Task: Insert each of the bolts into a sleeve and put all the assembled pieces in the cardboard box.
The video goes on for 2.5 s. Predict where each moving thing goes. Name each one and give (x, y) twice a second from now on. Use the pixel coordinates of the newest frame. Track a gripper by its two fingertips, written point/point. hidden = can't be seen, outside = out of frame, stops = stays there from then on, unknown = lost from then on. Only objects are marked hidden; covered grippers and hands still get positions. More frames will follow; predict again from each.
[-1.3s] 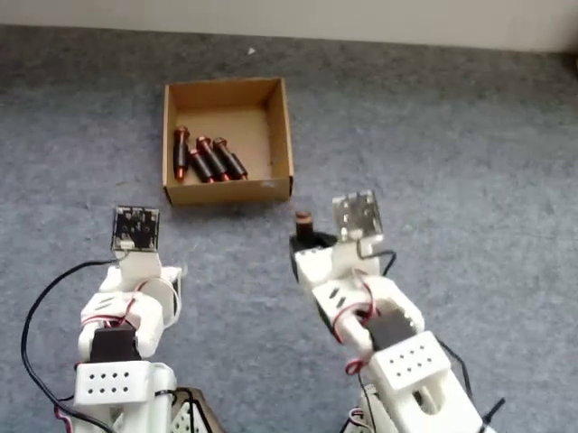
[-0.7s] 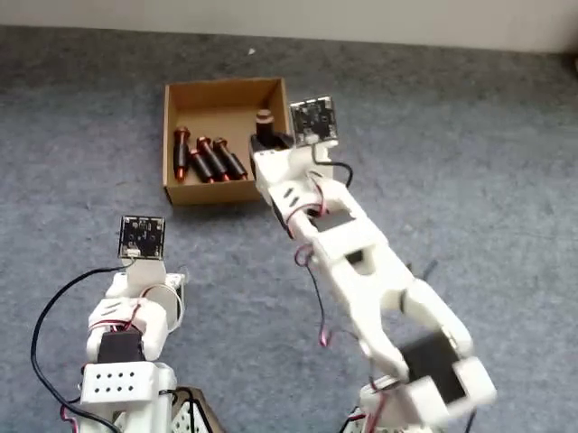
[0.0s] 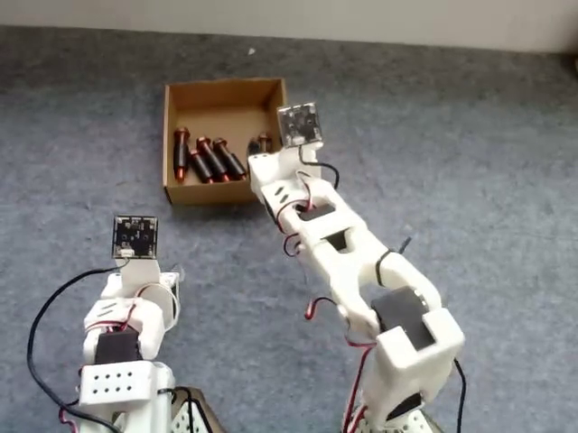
left gripper: (132, 290)/(148, 290) (132, 290)/(148, 290) (129, 286)/(145, 286) (128, 285)/(143, 286) (134, 297)/(149, 297) (140, 308)/(155, 309)
right gripper: (253, 141)/(275, 143) (279, 178)/(291, 176) (317, 209)/(325, 207) (347, 239)/(353, 238) (347, 267)/(354, 266) (348, 295)/(354, 293)

